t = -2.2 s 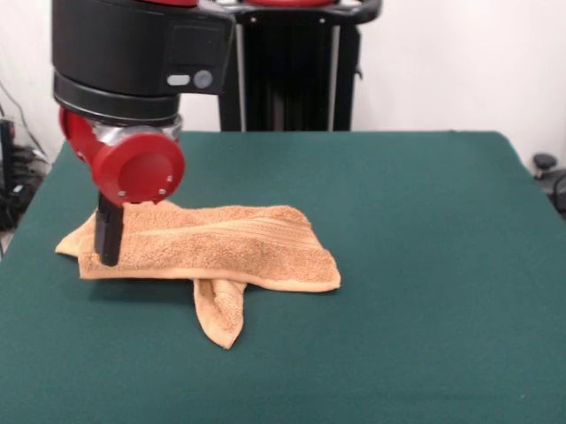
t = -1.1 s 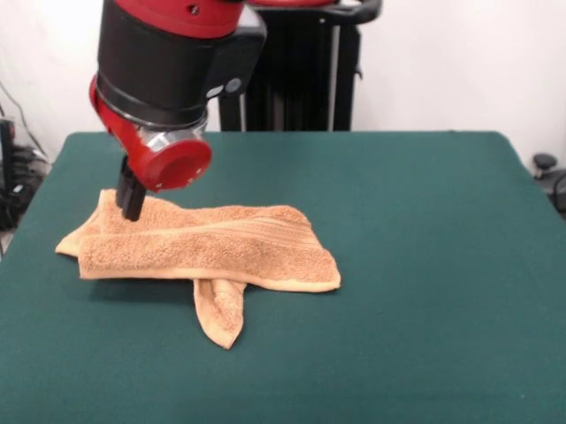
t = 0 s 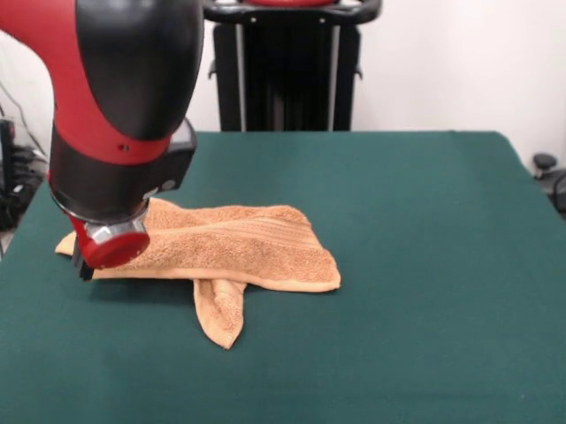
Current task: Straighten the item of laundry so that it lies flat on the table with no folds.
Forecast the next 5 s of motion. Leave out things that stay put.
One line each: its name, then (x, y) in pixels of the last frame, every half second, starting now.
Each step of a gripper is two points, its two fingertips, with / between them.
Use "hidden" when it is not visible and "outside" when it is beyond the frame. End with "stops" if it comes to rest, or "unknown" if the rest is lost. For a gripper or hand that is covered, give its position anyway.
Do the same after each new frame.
gripper: (78, 268)/(78, 268) (72, 284)/(72, 284) (80, 284)/(80, 284) (73, 275)/(73, 275) (48, 277)/(48, 277) (21, 290)/(17, 274) (42, 312)/(33, 284) (65, 325)/(54, 298) (108, 307)/(92, 281) (129, 279)/(110, 252) (116, 295)/(101, 273)

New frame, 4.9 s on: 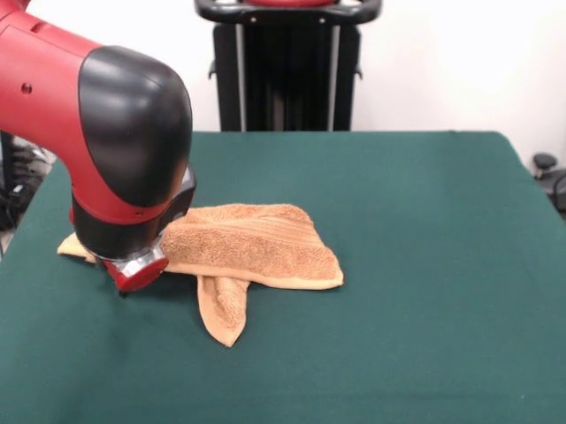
gripper: (119, 293)/(100, 265) (105, 289)/(105, 289) (85, 293)/(85, 293) (84, 289)/(84, 289) (118, 254)/(118, 254) (122, 253)/(122, 253) (119, 252)/(119, 252) (113, 252)/(113, 252) (131, 279)/(131, 279) (126, 281)/(126, 281) (125, 283)/(121, 277)

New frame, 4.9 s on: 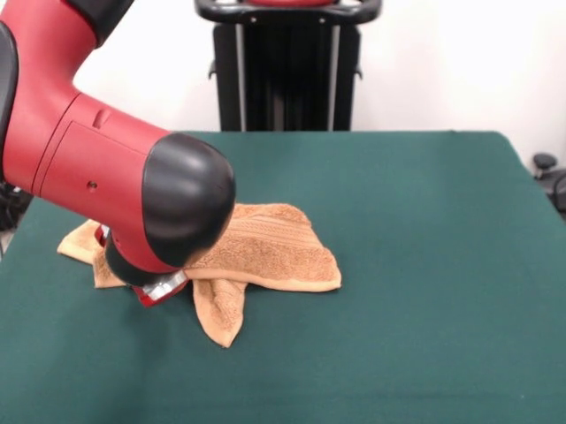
gripper: (125, 282)/(121, 277) (125, 283)/(121, 277) (115, 278)/(109, 269) (93, 240)/(76, 209) (48, 204)/(31, 171) (37, 208)/(21, 175) (70, 228)/(52, 196) (122, 253)/(103, 224) (152, 274)/(133, 245) (157, 294)/(141, 263) (184, 323)/(169, 290)

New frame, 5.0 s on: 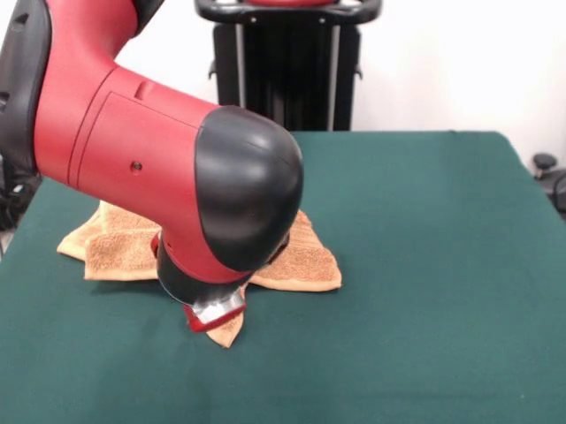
gripper: (184, 322)/(168, 289) (186, 315)/(171, 281) (188, 291)/(174, 258) (197, 289)/(183, 257) (189, 277)/(176, 244) (140, 243)/(128, 205) (31, 281)/(24, 240) outside (4, 327)/(1, 289) (13, 322)/(10, 285) (26, 311)/(22, 274)

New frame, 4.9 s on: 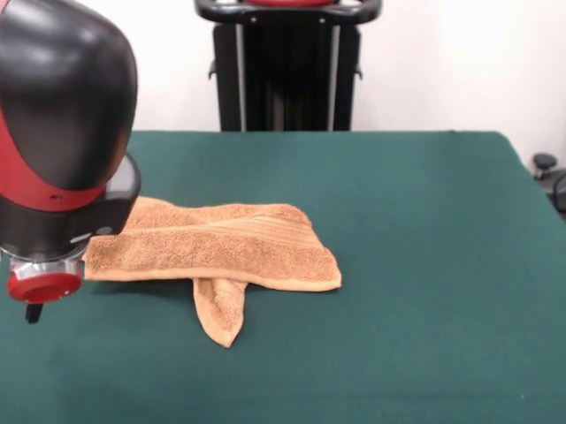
gripper: (21, 314)/(18, 277) (39, 304)/(35, 266) (57, 297)/(52, 259) (78, 280)/(73, 243) (88, 286)/(81, 250) (99, 294)/(93, 259) (108, 297)/(100, 262) (107, 296)/(100, 262) (98, 308)/(91, 274) (93, 320)/(87, 286) (88, 323)/(82, 290)

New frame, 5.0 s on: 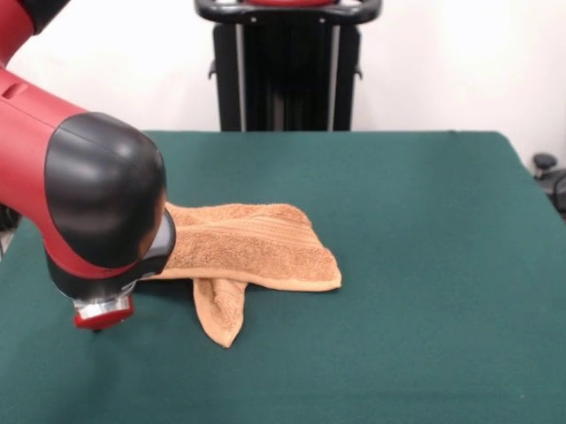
orange towel: (203, 251) (203, 251) (203, 251) (204, 251) (206, 250) (207, 250) (210, 248) (216, 241) (219, 237) stops
gripper: (88, 323)/(82, 290) (91, 323)/(85, 290) (119, 318)/(112, 285) (170, 314)/(160, 281) (187, 311)/(176, 279) (188, 311)/(177, 278) (195, 308)/(184, 275) (210, 293)/(205, 259) (215, 277)/(214, 260) (214, 264)/(214, 264) (177, 181)/(177, 181)

